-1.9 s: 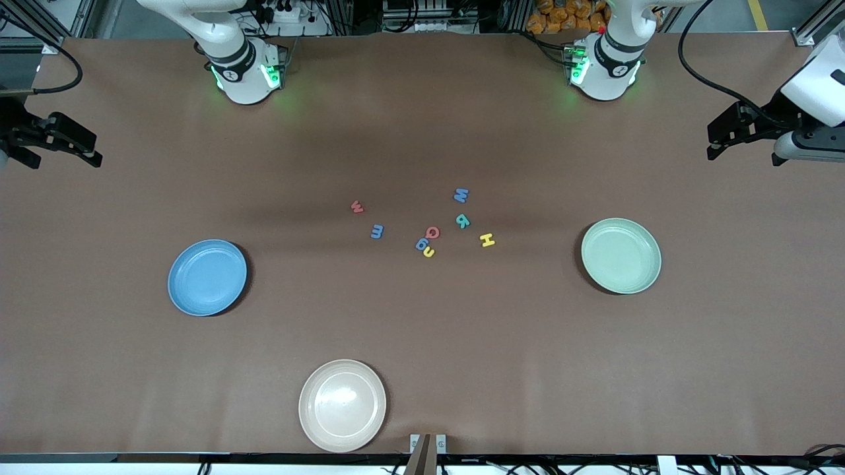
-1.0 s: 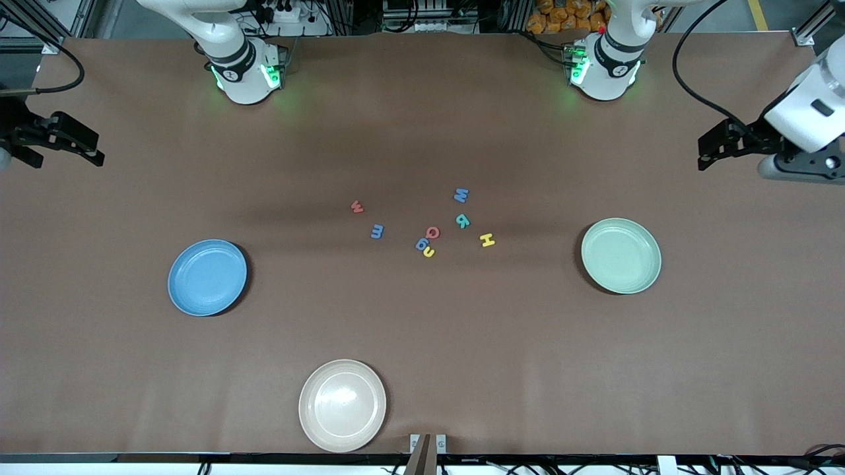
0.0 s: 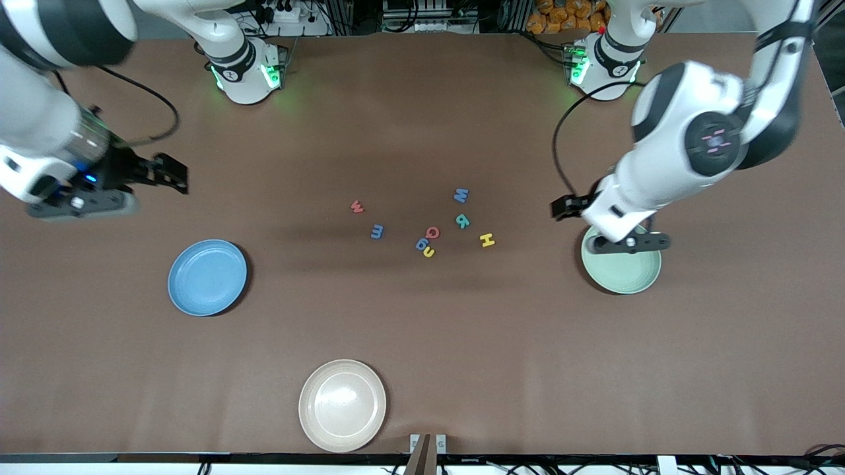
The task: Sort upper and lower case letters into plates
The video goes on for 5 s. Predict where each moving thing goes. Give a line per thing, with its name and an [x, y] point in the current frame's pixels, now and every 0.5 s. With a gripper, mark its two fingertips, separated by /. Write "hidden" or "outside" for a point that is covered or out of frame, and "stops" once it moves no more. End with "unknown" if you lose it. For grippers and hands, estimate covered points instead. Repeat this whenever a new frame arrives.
robot's left gripper: [558, 218]/[602, 215] [497, 223]/[533, 212] [476, 235]/[509, 223] [478, 244]/[510, 235] [476, 246]/[505, 237] [478, 245]/[504, 237] [484, 245]/[496, 241] [495, 249]/[507, 245] [534, 253]/[547, 249] [593, 261]/[607, 259] [615, 260]/[629, 259]
robot's right gripper: [136, 196]/[186, 190] [183, 228]/[228, 221] [215, 245]/[258, 238] [244, 252]/[285, 247] [276, 246]/[316, 245] [300, 248]/[340, 248] [328, 257]/[366, 254] [359, 256]/[396, 249] [380, 257]/[415, 247] [402, 262]/[433, 247] [411, 256]/[439, 238]

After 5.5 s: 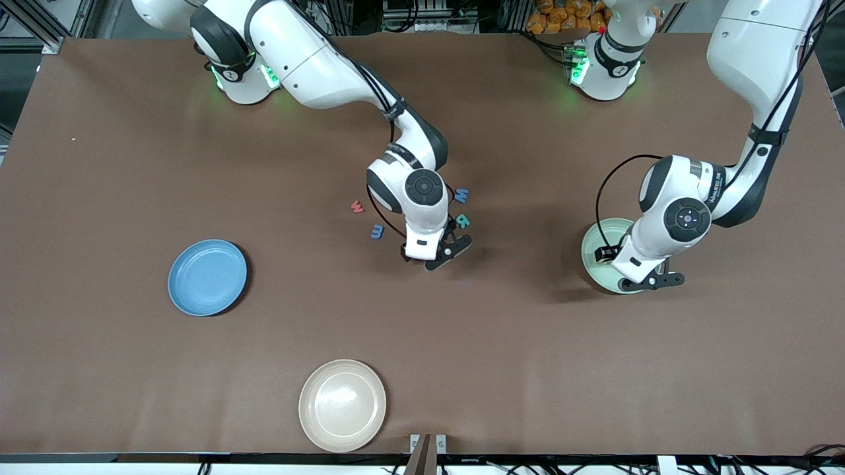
robot's left gripper: [604, 260]/[634, 256] [595, 259]/[627, 255] [573, 256]/[605, 252] [543, 248]/[573, 242] [522, 243]/[552, 235] [482, 235]/[510, 224] [452, 227]/[477, 216] [453, 227]/[476, 217] [452, 228]/[474, 218] [451, 229]/[471, 220] [453, 226]/[462, 222]
robot's right gripper: [416, 256]/[443, 237] [416, 257]/[442, 237] [417, 258]/[440, 240] [427, 255]/[435, 248] [413, 270]/[422, 264] [351, 296]/[362, 292] [298, 305]/[311, 303] [244, 301]/[256, 300] [216, 296]/[228, 296] [198, 290]/[210, 290] [197, 287]/[214, 287]

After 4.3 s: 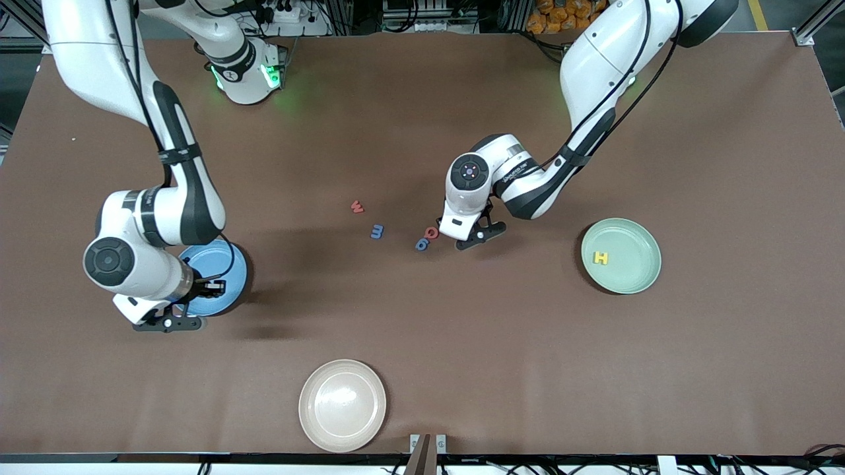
robot's left gripper: [452, 229]/[473, 220] [451, 227]/[465, 221] [453, 228]/[462, 224] [474, 239]/[483, 234] [516, 247]/[527, 242] [555, 251]/[566, 247] [592, 255]/[603, 252] [621, 255]/[632, 253] [613, 252]/[624, 250] [602, 256]/[635, 248] [582, 254]/[619, 246]
robot's right gripper: [203, 293]/[215, 293] [199, 288]/[211, 288] [188, 286]/[219, 286] [184, 286]/[222, 286] [184, 286]/[222, 286] [188, 286]/[226, 285] [223, 283]/[261, 280] [267, 273]/[305, 269] [319, 249]/[355, 248] [349, 234]/[383, 236] [355, 226]/[387, 230]

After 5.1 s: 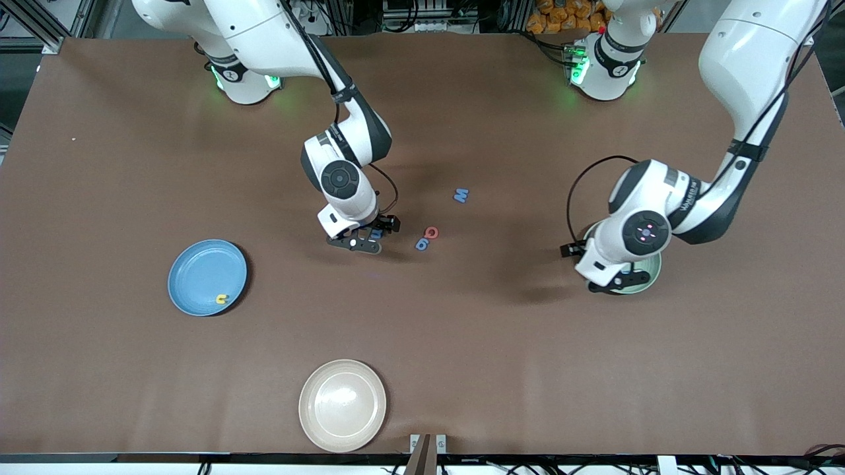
blue letter m: [376, 231] [376, 231] [376, 231] [376, 233] [361, 241] [316, 260] [269, 276] [214, 278] stops
robot's left gripper: [573, 252]/[609, 245] [535, 239]/[570, 235] [489, 218]/[521, 218] [464, 208]/[495, 210] [443, 194]/[471, 199] [447, 192]/[473, 196] [449, 191]/[473, 195] [447, 193]/[470, 197] [451, 194]/[466, 197] [459, 203]/[471, 204] [487, 227]/[501, 227]
robot's right gripper: [357, 224]/[389, 229] [359, 221]/[390, 229] [361, 225]/[391, 232] [373, 229]/[382, 231] [367, 237]/[376, 239] [324, 257]/[333, 259] [265, 270]/[275, 271] [209, 273]/[219, 273] [186, 271]/[214, 272] [197, 271]/[233, 270] [235, 269]/[271, 262]

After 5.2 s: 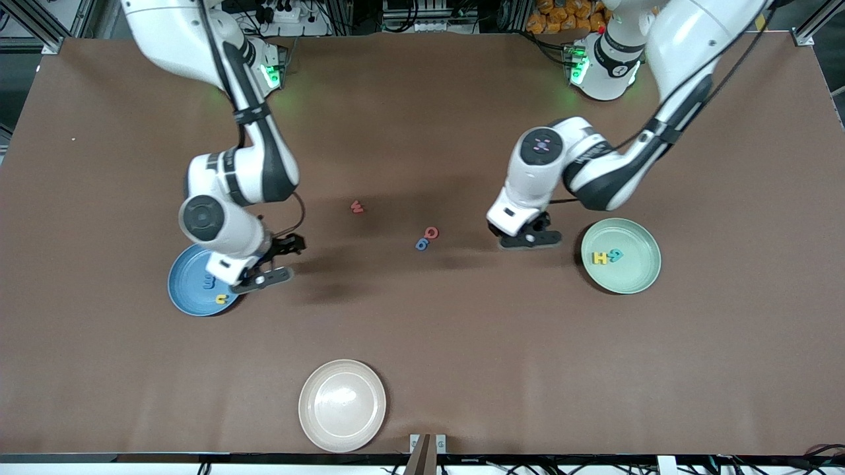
robot's left gripper: [505, 239]/[518, 238] [538, 250]/[551, 247] [586, 257]/[600, 255] [608, 256]/[622, 254] [609, 257]/[625, 254] [596, 258]/[632, 253] [574, 257]/[610, 251] [550, 254]/[585, 245] [510, 248]/[544, 237] [468, 229]/[503, 226] [442, 218]/[476, 222]
robot's right gripper: [261, 261]/[296, 251] [289, 247]/[323, 233] [321, 236]/[352, 220] [346, 224]/[374, 207] [341, 217]/[369, 200] [341, 217]/[368, 199] [342, 216]/[367, 200] [351, 213]/[359, 207] [344, 226]/[352, 220] [309, 249]/[319, 244] [257, 268]/[268, 264]

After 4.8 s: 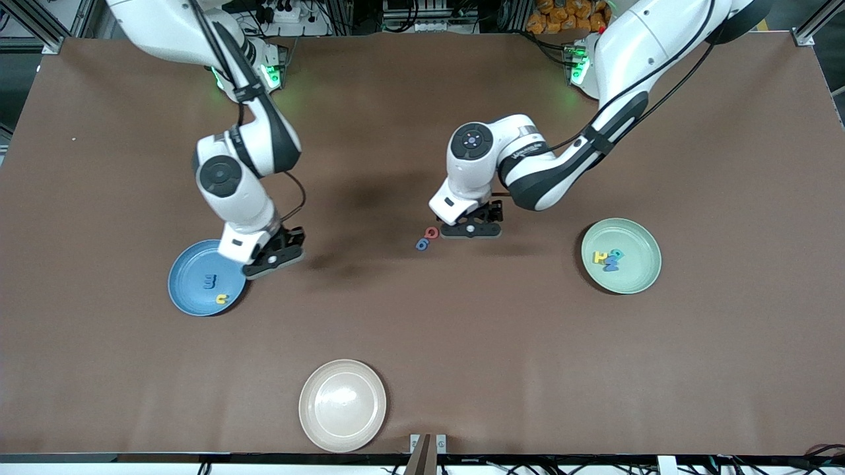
robot's left gripper: [451, 225]/[487, 224] [436, 215]/[469, 224] [428, 213]/[458, 228] [426, 219]/[454, 237] [422, 220]/[450, 238] [421, 221]/[447, 237] [423, 223]/[446, 239] stops
robot's right gripper: [283, 261]/[293, 256] [236, 272]/[247, 269] [198, 272]/[212, 269] [181, 267]/[218, 261] [180, 267]/[219, 261] [185, 269]/[224, 262] [193, 269]/[232, 262] [212, 264]/[250, 258] [214, 266]/[253, 259] [221, 266]/[260, 259] [223, 268]/[262, 262]

